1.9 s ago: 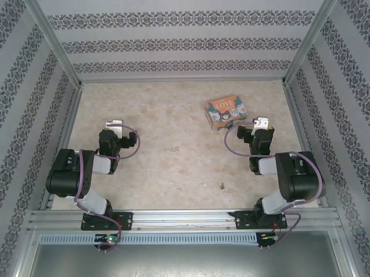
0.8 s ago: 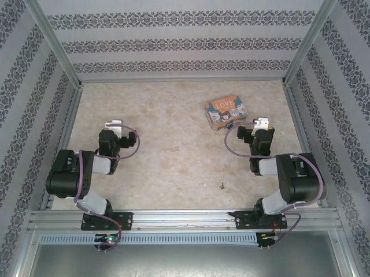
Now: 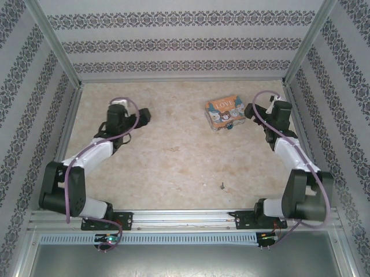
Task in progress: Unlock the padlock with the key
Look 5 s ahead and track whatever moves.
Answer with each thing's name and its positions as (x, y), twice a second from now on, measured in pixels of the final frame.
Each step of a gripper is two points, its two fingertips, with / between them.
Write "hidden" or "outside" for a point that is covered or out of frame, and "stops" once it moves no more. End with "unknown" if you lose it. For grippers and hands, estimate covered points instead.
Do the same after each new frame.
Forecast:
orange LOVE tin box: (226, 113) (226, 113) (226, 113) (221, 115) (205, 121) (188, 126) stops
small blue padlock: (230, 126) (230, 126) (230, 126) (224, 129) (204, 134) (184, 139) stops
robot's left gripper: (129, 117)/(146, 112) (184, 115)/(200, 111) (198, 119)/(213, 113) (200, 121)/(214, 115) (186, 124)/(200, 117) (171, 124)/(184, 116) (146, 114)/(160, 106) (127, 126)/(145, 121) (125, 135)/(142, 129) stops
robot's right gripper: (250, 107)/(267, 115) (241, 103)/(254, 113) (235, 98)/(246, 107) (230, 105)/(238, 112) (214, 117)/(222, 122) (196, 126)/(206, 130) (210, 123)/(225, 128) (222, 146)/(240, 151) (221, 176)/(234, 178) (222, 187)/(230, 189) (222, 186)/(227, 188)

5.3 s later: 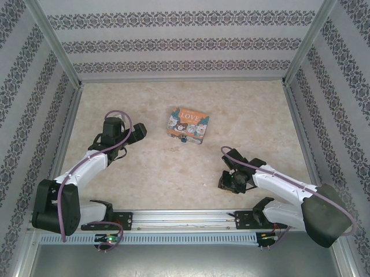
small metal key: (222, 186) hidden hidden hidden (188, 126) (179, 121) (174, 118) (174, 117) (173, 115) stops
robot's left gripper: (125, 135)/(142, 129) (125, 135)/(142, 129) (125, 135)/(142, 129) (128, 124)/(144, 119) (151, 109)/(155, 110) (169, 108)/(169, 111) (174, 113)/(175, 114) (175, 113)/(175, 113) (172, 107)/(172, 107) stops
robot's right gripper: (222, 187)/(227, 189) (223, 188)/(226, 189) (220, 183)/(220, 183) (214, 162)/(214, 162) (191, 127)/(191, 127) (178, 120)/(178, 120) (176, 119)/(176, 119) (176, 119)/(176, 119) (180, 114)/(182, 112) (172, 117)/(174, 116) (172, 116)/(172, 115)

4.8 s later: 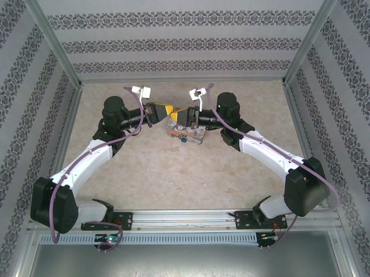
small metal key: (172, 113) (172, 113) (173, 114) (180, 120) hidden hidden hidden hidden hidden hidden hidden
robot's left gripper: (172, 107)/(172, 107) (172, 107)/(172, 107) (172, 110)/(172, 110) (165, 107)/(170, 111) (154, 131)/(164, 134) (158, 138)/(168, 140) (158, 140)/(169, 142) (160, 144)/(170, 145) (169, 142)/(178, 144) (172, 139)/(180, 141) (175, 138)/(183, 140)
robot's right gripper: (171, 116)/(173, 115) (172, 116)/(172, 115) (175, 117)/(175, 117) (184, 121)/(184, 121) (195, 128)/(195, 128) (194, 129)/(194, 129) (191, 128)/(191, 128) (188, 129)/(188, 129) stops

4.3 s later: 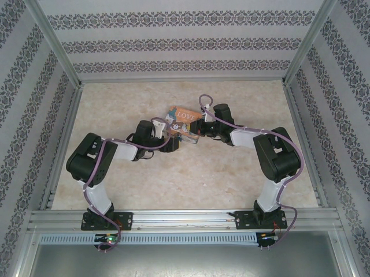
orange LOVE tin box: (184, 124) (184, 124) (184, 124) (185, 124) (186, 123) (187, 123) (189, 124) (191, 126) stops
robot's left gripper: (171, 141)/(179, 143) (174, 138)/(182, 140) (177, 138)/(184, 140) (179, 138)/(185, 139) (180, 137)/(186, 138) (182, 136)/(186, 137) (183, 137)/(186, 137) (187, 142)/(189, 142) (187, 145)/(189, 144) stops
robot's right gripper: (188, 129)/(188, 129) (188, 129)/(188, 129) (188, 129)/(188, 129) (188, 129)/(188, 129) (188, 128)/(188, 128) (188, 128)/(188, 128) (189, 128)/(189, 128) (197, 128)/(197, 128) (202, 147)/(202, 147) (198, 156)/(198, 156) (199, 157)/(199, 157)

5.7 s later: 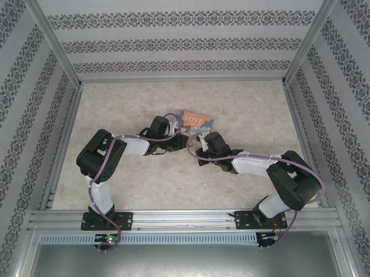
robot's left gripper: (188, 145)/(190, 144) (188, 145)/(190, 144) (188, 145)/(190, 144) (188, 144)/(190, 143) (188, 143)/(190, 143) (188, 142)/(190, 142) (186, 141)/(188, 140) (184, 143)/(189, 141) (171, 140)/(177, 136) (170, 140)/(175, 135) (175, 139)/(179, 134)
robot's right gripper: (198, 152)/(198, 152) (196, 152)/(196, 152) (195, 150)/(195, 150) (195, 149)/(195, 149) (193, 148)/(193, 148) (192, 146)/(192, 146) (190, 144)/(190, 144) (189, 146)/(189, 146) (188, 146)/(188, 146) stops

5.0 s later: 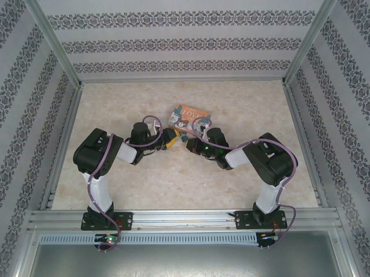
orange LOVE tin box: (189, 123) (190, 123) (190, 123) (190, 122) (190, 122) (190, 122) (187, 124) (185, 127) (184, 128) (183, 129) (182, 130)
robot's left gripper: (175, 139)/(179, 134) (179, 140)/(182, 135) (183, 139)/(185, 135) (184, 140)/(185, 137) (183, 138)/(185, 135) (183, 136)/(184, 135) (180, 136)/(181, 136) stops
robot's right gripper: (186, 144)/(186, 144) (186, 142)/(186, 142) (186, 142)/(186, 142) (185, 141)/(185, 141) (185, 141)/(185, 141) (185, 141)/(185, 141) (192, 134)/(196, 135) (189, 143)/(196, 134) (190, 152)/(198, 131) (189, 149)/(190, 136) (186, 145)/(186, 139)

